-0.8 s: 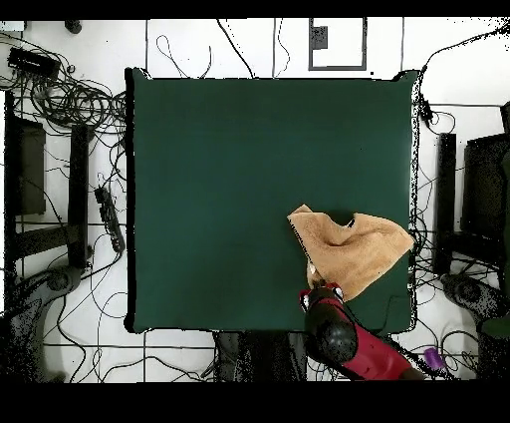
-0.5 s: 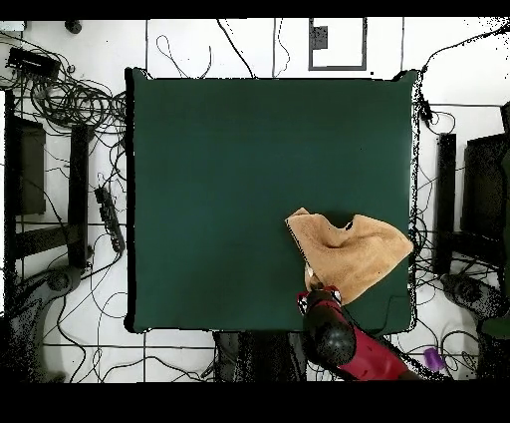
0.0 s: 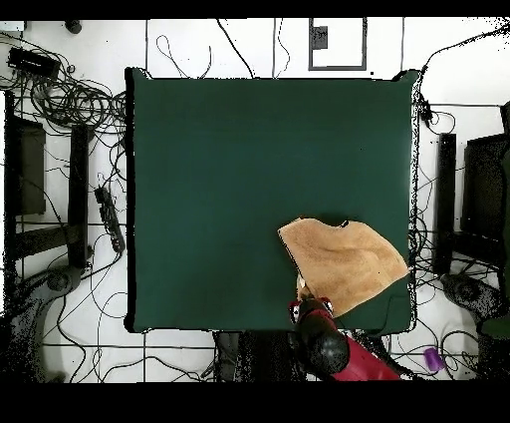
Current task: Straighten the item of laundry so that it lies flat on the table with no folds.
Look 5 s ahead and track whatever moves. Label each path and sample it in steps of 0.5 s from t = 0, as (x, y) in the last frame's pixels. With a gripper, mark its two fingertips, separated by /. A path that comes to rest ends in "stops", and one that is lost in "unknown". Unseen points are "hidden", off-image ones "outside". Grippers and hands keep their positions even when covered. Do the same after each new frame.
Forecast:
gripper: (308, 296)/(308, 296) (302, 303)/(302, 303) (301, 304)/(301, 304) (301, 304)/(301, 304) (301, 305)/(301, 305) (296, 305)/(304, 305) (290, 306)/(304, 305) (288, 305)/(303, 304) (290, 304)/(305, 303) (294, 299)/(309, 298) (278, 303)/(295, 298)

